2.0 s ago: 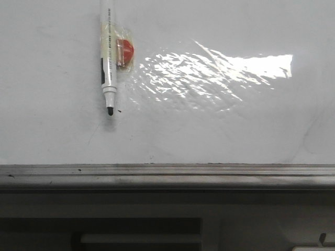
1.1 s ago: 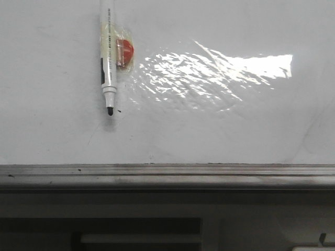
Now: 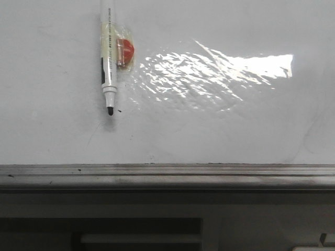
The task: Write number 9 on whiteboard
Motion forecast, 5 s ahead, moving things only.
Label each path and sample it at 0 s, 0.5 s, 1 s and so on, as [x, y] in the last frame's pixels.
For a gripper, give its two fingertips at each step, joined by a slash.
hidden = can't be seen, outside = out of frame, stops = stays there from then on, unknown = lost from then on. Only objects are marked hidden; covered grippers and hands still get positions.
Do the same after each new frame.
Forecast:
white marker with taped red magnet: [111, 51] [111, 51] [111, 51] [125, 47] [139, 42] [153, 38] [145, 50] [138, 43] [141, 24] [142, 13] hidden
left gripper: outside [16, 41]/[0, 55] [118, 77]/[82, 90] [119, 87]/[95, 88] [120, 98]/[108, 86] [121, 108]/[120, 84] [112, 116]/[115, 90] [98, 97]/[98, 72] [78, 49]/[68, 28] [67, 20]/[50, 3] outside
right gripper: outside outside outside outside outside [86, 3]/[120, 0] [97, 27]/[129, 20] [113, 36]/[136, 30] [125, 17]/[144, 11] [132, 6]/[149, 0] outside

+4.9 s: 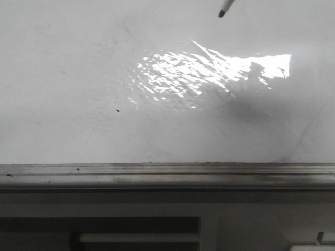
white marker with taped red magnet: hidden [242, 0] [237, 12] [241, 8] [260, 46] [258, 43] [219, 37] [164, 47] [143, 54] [144, 51] [124, 30]
left gripper: outside outside outside outside outside outside [10, 36]/[29, 24] [95, 96]/[97, 56] [137, 110]/[124, 74] [138, 109]/[124, 75] [128, 67]/[111, 59]
right gripper: outside outside [225, 11]/[242, 6] outside [251, 51]/[270, 48] [243, 33]/[263, 30] [203, 26]/[227, 20] [136, 34]/[167, 26] [113, 41]/[147, 30] outside outside

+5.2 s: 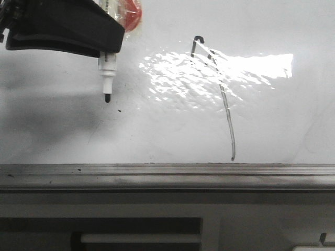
white marker with taped red magnet: [112, 18] [113, 55] [128, 63] [128, 61] stops
left gripper: [121, 42]/[103, 49] [122, 73]/[105, 79] [138, 81]/[121, 87] [140, 81]/[121, 87] [153, 75]/[119, 86] [125, 45]/[79, 54] [56, 14]/[21, 8] outside outside outside outside

